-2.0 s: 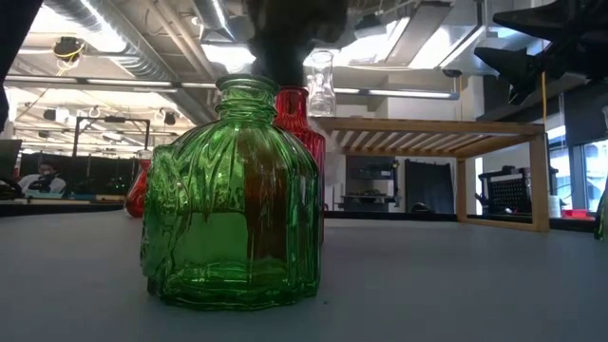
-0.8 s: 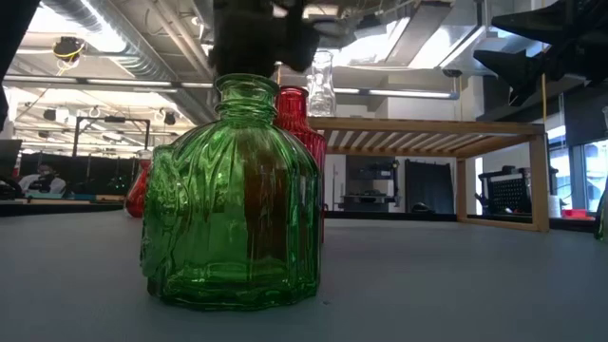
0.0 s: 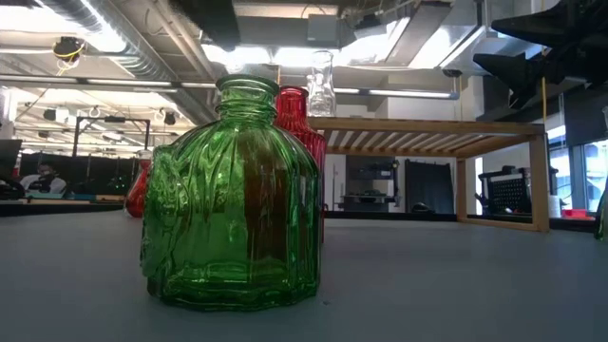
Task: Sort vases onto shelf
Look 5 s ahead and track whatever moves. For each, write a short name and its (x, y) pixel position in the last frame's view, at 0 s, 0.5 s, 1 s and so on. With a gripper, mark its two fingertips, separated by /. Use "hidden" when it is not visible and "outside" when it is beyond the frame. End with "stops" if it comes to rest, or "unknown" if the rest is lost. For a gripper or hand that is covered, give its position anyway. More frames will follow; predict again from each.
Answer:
clear textured glass vase: hidden hidden hidden hidden hidden hidden hidden (280, 108) (318, 38) (324, 58) (321, 86)
robot's left gripper: (233, 53)/(238, 47) (227, 97)/(232, 86) (212, 126)/(218, 111) (221, 160)/(223, 159) (249, 160)/(249, 147) (263, 164)/(265, 158) (264, 160)/(265, 157) (296, 82)/(301, 76) outside (330, 51)/(337, 46) (329, 73)/(336, 69)
robot's right gripper: (492, 28)/(474, 58) (491, 28)/(474, 59) (490, 33)/(473, 63) (487, 26)/(474, 53) (492, 10)/(479, 37) (491, 14)/(477, 41) (488, 18)/(476, 45) (487, 18)/(477, 44) (488, 16)/(478, 42) (485, 20)/(478, 44) (484, 24)/(478, 47)

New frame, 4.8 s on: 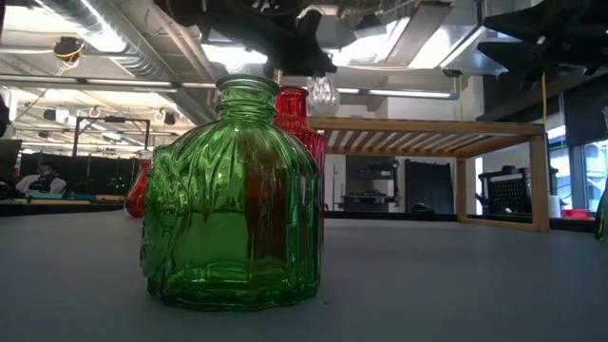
robot's left gripper: (329, 73)/(336, 69) (329, 73)/(337, 69) (331, 79)/(340, 75) (330, 80)/(340, 74) (328, 73)/(341, 66) (317, 24)/(330, 13) outside (235, 73)/(236, 59) (225, 120)/(224, 111) (222, 139)/(219, 129) (224, 137)/(222, 126)
robot's right gripper: (484, 23)/(478, 46) (484, 24)/(478, 47) (484, 24)/(478, 47) (484, 24)/(478, 47) (483, 24)/(478, 47) (483, 24)/(478, 47) (479, 36)/(480, 57) (480, 19)/(469, 44) (398, 30)/(391, 56) (321, 65)/(314, 89) (295, 115)/(291, 133)

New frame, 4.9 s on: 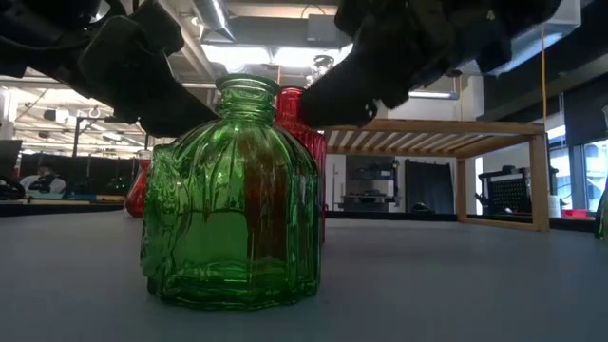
red ribbed glass bottle: (292, 171) (291, 171) (295, 150) (334, 59) (379, 16) (368, 57) (356, 91) (352, 104) (350, 107) stops
robot's left gripper: (223, 137)/(221, 126) (223, 137)/(222, 126) (223, 139)/(221, 127) (220, 138)/(218, 124) (215, 135)/(212, 118) (217, 134)/(215, 119) (217, 134)/(215, 119) (217, 134)/(215, 119) (217, 134)/(215, 119) (217, 134)/(215, 119) (218, 105)/(214, 92)
robot's right gripper: (299, 103)/(295, 124) (270, 117)/(269, 134) (270, 107)/(269, 114) outside/(322, 8) outside (362, 26)/(366, 31) (349, 76)/(353, 79) (340, 88)/(345, 91) (339, 87)/(346, 92) (343, 66)/(352, 74) (382, 1)/(385, 15)

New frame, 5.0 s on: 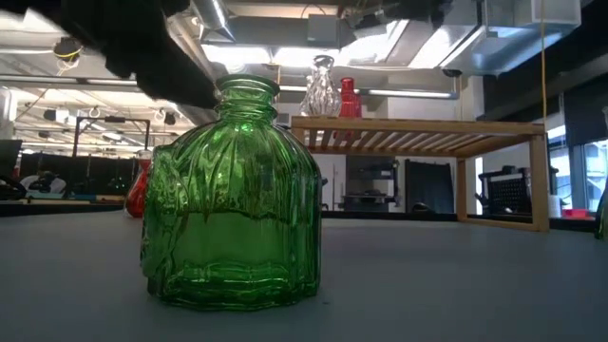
red bulbous glass vase: (145, 191) (145, 191) (145, 191) (145, 191) (145, 191) (145, 191) (145, 190) (144, 189) (143, 188) (178, 151) (222, 164)
robot's left gripper: (218, 105)/(214, 92) (219, 40)/(220, 23) (211, 68)/(214, 58) (152, 117)/(163, 120) (148, 137)/(158, 141) (151, 155)/(160, 162) (148, 174)/(157, 179) (149, 177)/(152, 180) (153, 172)/(153, 173) (186, 135)/(185, 134) (227, 126)/(225, 125)
robot's right gripper: (382, 1)/(385, 15) outside/(413, 12) outside/(426, 20) (425, 35)/(412, 50) (422, 38)/(410, 50) (421, 38)/(410, 50) (421, 38)/(410, 50) (421, 38)/(410, 51) (428, 33)/(413, 49) stops

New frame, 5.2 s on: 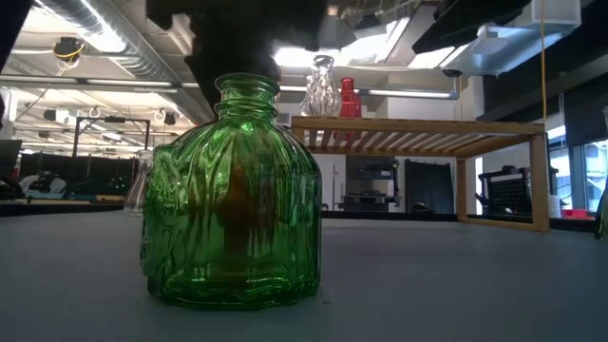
red bulbous glass vase: (237, 186) (249, 195) (249, 195) (249, 195) (249, 195) (249, 195) (253, 183) (276, 122) (334, 42) (395, 17) (376, 59)
robot's left gripper: (239, 147)/(236, 147) (260, 139)/(252, 137) (260, 83)/(252, 76) (184, 86)/(175, 78) (188, 159)/(182, 154) (208, 139)/(201, 130) (209, 139)/(202, 130) (210, 138)/(205, 130) (211, 136)/(205, 127) (213, 134)/(209, 125) (216, 131)/(213, 124)
robot's right gripper: (429, 36)/(415, 51) (434, 39)/(418, 55) (427, 25)/(412, 44) (364, 73)/(353, 94) (266, 141)/(272, 150) (239, 145)/(251, 153) (240, 148)/(245, 150) (257, 99)/(260, 103) (324, 4)/(323, 11) outside (367, 41)/(369, 45)

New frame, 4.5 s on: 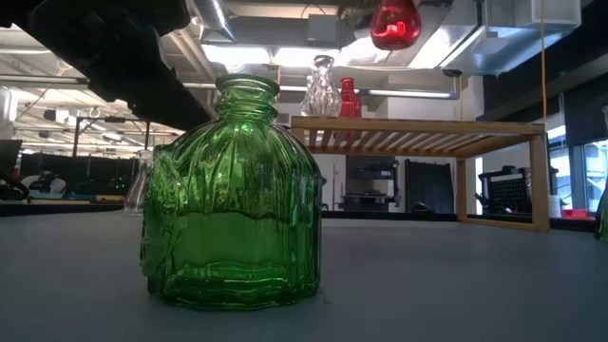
red bulbous glass vase: (395, 17) (376, 59) (363, 90) (358, 99) (354, 102) stops
robot's left gripper: (213, 134)/(209, 125) (216, 131)/(213, 124) (213, 131)/(209, 123) (217, 130)/(214, 122) (217, 130)/(214, 122) (217, 130)/(213, 122) (217, 130)/(213, 122) (217, 129)/(213, 120) (228, 111)/(225, 97) (258, 18)/outside outside
robot's right gripper: outside (367, 41)/(369, 45) (357, 73)/(360, 77) (351, 82)/(354, 86) (347, 87)/(350, 91) (347, 88)/(351, 93) (346, 77)/(354, 84) (387, 47)/(392, 56) outside/(452, 17) outside outside

